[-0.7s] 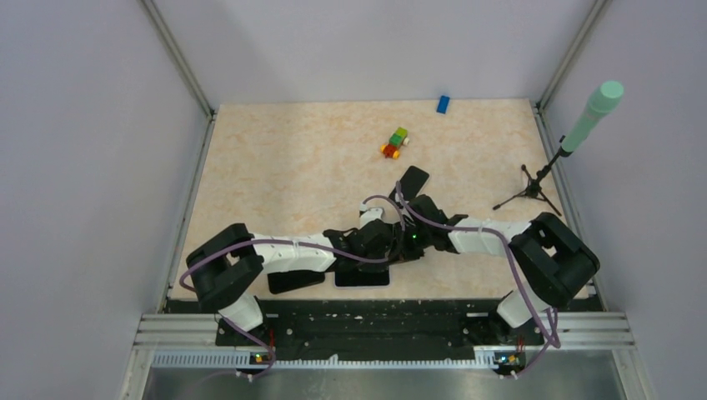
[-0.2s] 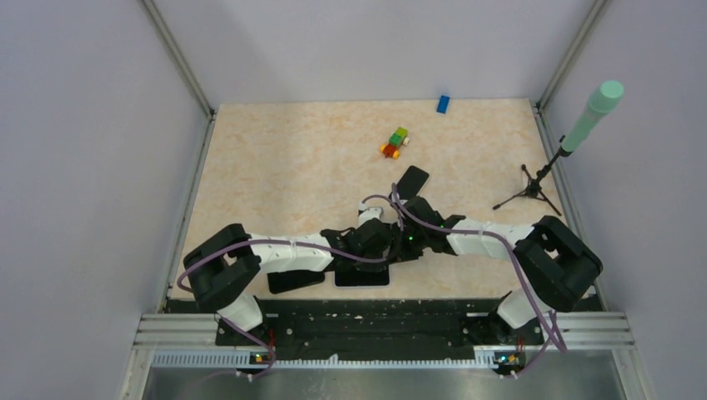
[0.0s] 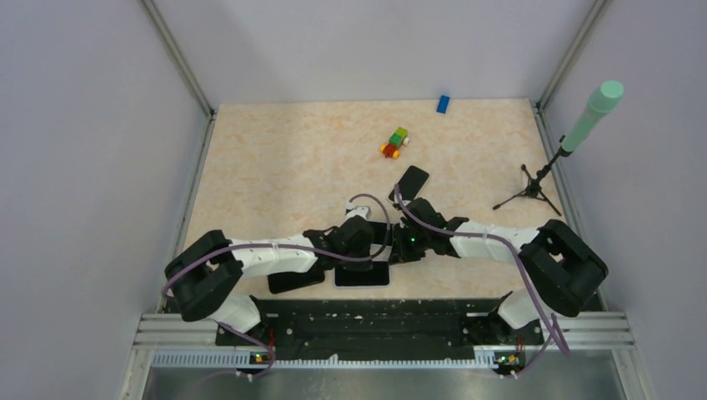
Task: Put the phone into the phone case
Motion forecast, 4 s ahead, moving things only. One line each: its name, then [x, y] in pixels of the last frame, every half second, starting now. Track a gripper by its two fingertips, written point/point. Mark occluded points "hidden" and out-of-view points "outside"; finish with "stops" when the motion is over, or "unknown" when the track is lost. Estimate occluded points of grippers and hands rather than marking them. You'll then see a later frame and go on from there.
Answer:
robot's left gripper: [371, 264]/[371, 264] [331, 241]/[350, 236] [302, 225]/[320, 214] [257, 197]/[279, 183] [231, 206]/[256, 189] [234, 206]/[264, 197] [238, 197]/[268, 190] stops
robot's right gripper: [390, 261]/[391, 261] [402, 246]/[422, 247] [424, 239]/[448, 247] [458, 213]/[487, 222] [477, 210]/[510, 216] [480, 210]/[513, 214] [492, 189]/[525, 196] [480, 189]/[512, 193] [473, 190]/[504, 192]

